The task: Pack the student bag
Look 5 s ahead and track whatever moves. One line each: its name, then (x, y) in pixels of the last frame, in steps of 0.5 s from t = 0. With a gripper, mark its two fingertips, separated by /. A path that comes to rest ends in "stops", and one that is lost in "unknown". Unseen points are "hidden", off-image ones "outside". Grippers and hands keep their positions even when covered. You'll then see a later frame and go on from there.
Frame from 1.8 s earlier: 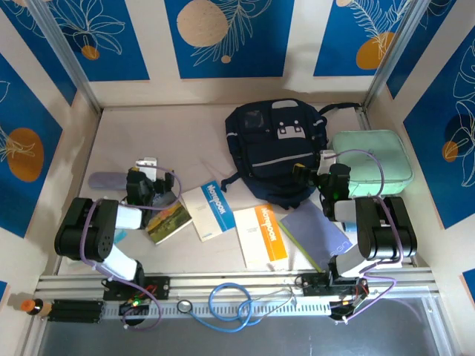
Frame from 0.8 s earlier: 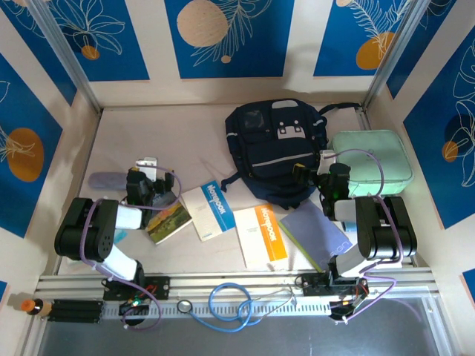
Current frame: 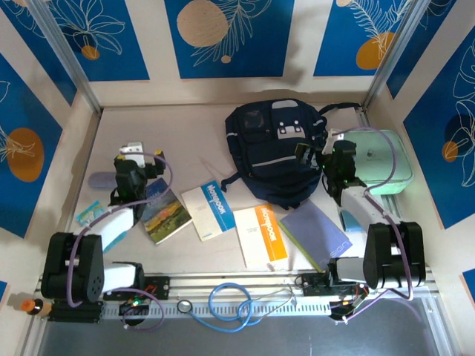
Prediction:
navy backpack: (276, 151) (276, 151) (276, 151) (276, 151) (276, 151) (272, 150) (253, 146) (237, 142) stops
robot's left gripper: (128, 155)/(156, 152) (174, 156)/(191, 145) (227, 170)/(238, 160) (238, 178)/(245, 172) (241, 177)/(245, 173) (241, 169)/(242, 169) (200, 143)/(201, 143) (181, 143)/(195, 140) (203, 186)/(217, 179) (213, 184)/(227, 176) (209, 180)/(223, 172)
robot's right gripper: (303, 146)/(327, 149) (287, 154)/(309, 163) (281, 158)/(303, 167) (278, 159)/(301, 167) (279, 159)/(301, 167) (283, 158)/(306, 166) (290, 154)/(311, 165) (278, 155)/(292, 164) (274, 145)/(288, 155) (271, 140)/(282, 148) (273, 143)/(273, 143)

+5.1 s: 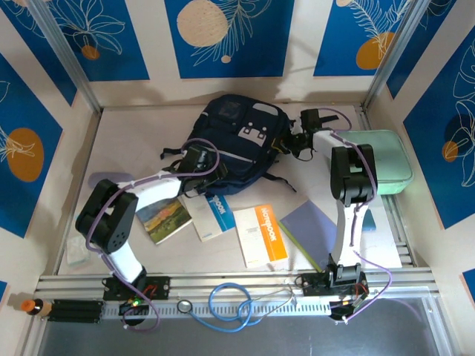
robot's left gripper: (207, 178)/(221, 171) (192, 162)/(207, 156) (195, 154)/(211, 151) (223, 181)/(230, 181) (218, 166)/(226, 166) (231, 174)/(242, 176) (238, 170)/(245, 171) (238, 169)/(245, 169) (239, 169)/(240, 169) (215, 176)/(215, 176) (208, 179)/(208, 179)
robot's right gripper: (273, 147)/(273, 147) (269, 156)/(269, 156) (257, 153)/(257, 153) (258, 154)/(258, 155) (257, 159)/(258, 160) (253, 157)/(254, 158) (254, 155)/(254, 156) (254, 155)/(254, 156) (254, 155)/(254, 156) (257, 157)/(257, 158) (263, 151)/(264, 151)

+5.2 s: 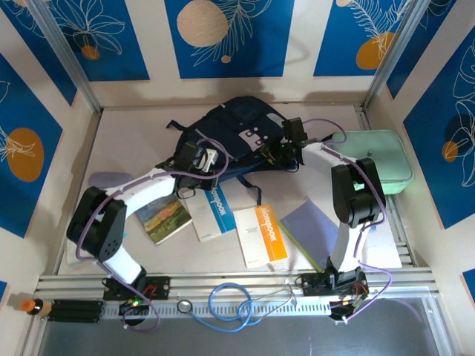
navy backpack: (235, 141) (237, 141) (238, 142) (240, 142) (243, 142) (243, 142) (246, 147) (248, 150) stops
robot's left gripper: (214, 181)/(214, 181) (225, 184)/(226, 184) (229, 185)/(230, 185) (220, 187)/(221, 187) (202, 175)/(202, 176) (220, 182)/(220, 182) (244, 188)/(244, 188) (246, 188)/(246, 188) (245, 189)/(246, 189) (245, 189)/(246, 189) (233, 192)/(233, 192)
robot's right gripper: (264, 152)/(268, 156) (270, 159)/(279, 171) (250, 170)/(257, 183) (249, 175)/(251, 177) (257, 172)/(259, 174) (268, 157)/(270, 158) (286, 150)/(295, 161) (271, 180)/(280, 193) (263, 177)/(273, 190) (263, 177)/(273, 190) (271, 183)/(272, 185)

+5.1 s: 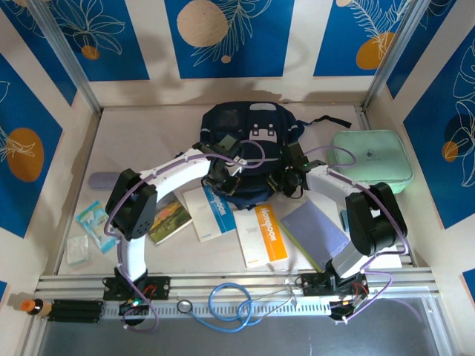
navy backpack: (250, 151) (252, 150) (255, 145) (259, 143) (262, 143) (261, 143) stops
book with landscape cover: (160, 211) (160, 211) (160, 211) (160, 211) (160, 211) (160, 211) (160, 211) (161, 210) (164, 208) (168, 206) (170, 205)
robot's left gripper: (229, 191)/(229, 191) (206, 178)/(206, 178) (203, 164)/(203, 164) (207, 150)/(207, 150) (209, 143)/(212, 145) (188, 150)/(203, 155) (154, 176)/(180, 173) (167, 201)/(188, 194) (165, 195)/(185, 185) (144, 211)/(160, 196) (148, 214)/(163, 200)
robot's right gripper: (273, 183)/(274, 184) (278, 178)/(279, 179) (279, 173)/(280, 174) (283, 167)/(283, 168) (283, 169)/(284, 169) (281, 166)/(282, 168) (262, 157)/(278, 161) (228, 170)/(245, 171) (216, 174)/(232, 173) (186, 191)/(195, 188) (189, 198)/(194, 196)

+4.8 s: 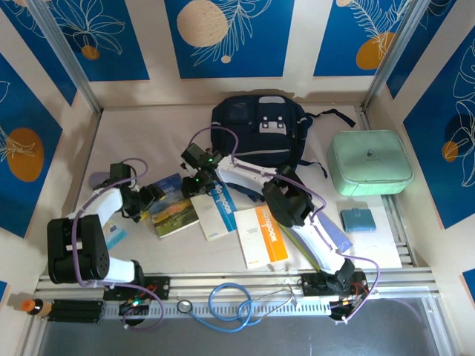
navy backpack: (258, 144) (258, 144) (258, 144) (258, 144) (258, 144) (258, 144) (258, 144) (258, 144) (258, 144) (250, 145) (238, 148)
book with landscape cover: (170, 205) (171, 205) (173, 199) (169, 189) (168, 163) (205, 130) (226, 125) (245, 126) (265, 127) (272, 134) (272, 144)
robot's left gripper: (147, 213)/(162, 198) (151, 212)/(163, 200) (155, 194)/(165, 184) (164, 199)/(167, 196) (158, 160)/(160, 159) (200, 132)/(201, 130) (218, 126)/(218, 124) (218, 123)/(219, 121) (218, 137)/(226, 127) (239, 147)/(252, 141) (225, 164)/(238, 159)
robot's right gripper: (188, 195)/(195, 193) (189, 198)/(192, 197) (192, 197)/(195, 196) (192, 196)/(196, 195) (210, 154)/(223, 156) (238, 142)/(247, 156) (231, 132)/(235, 148) (235, 129)/(237, 136) (256, 136)/(257, 137) (301, 146)/(302, 148) (285, 154)/(287, 155)

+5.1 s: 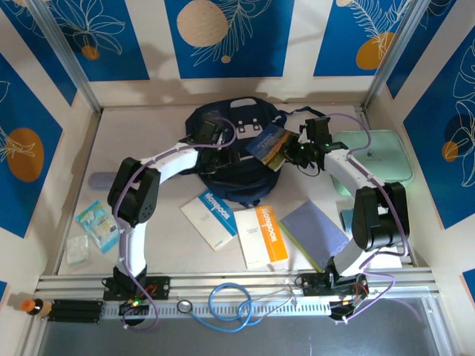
book with landscape cover: (272, 146) (293, 141) (305, 143) (306, 146) (308, 147) (313, 145) (312, 153) (280, 158) (255, 146) (240, 135) hidden
robot's left gripper: (222, 166)/(236, 162) (230, 157)/(245, 167) (237, 159)/(246, 170) (238, 162)/(246, 175) (236, 164)/(242, 175) (240, 167)/(241, 169) (237, 141)/(238, 142) (238, 133)/(238, 133) (238, 127)/(239, 127) (239, 123)/(240, 123) (238, 122)/(238, 123)
robot's right gripper: (281, 153)/(283, 154) (304, 141)/(305, 143) (310, 151)/(312, 152) (311, 154)/(312, 155) (311, 156)/(312, 158) (316, 154)/(317, 155) (319, 163)/(321, 164) (282, 166)/(284, 167) (259, 153)/(260, 155) (252, 144)/(253, 145) (242, 133)/(244, 134)

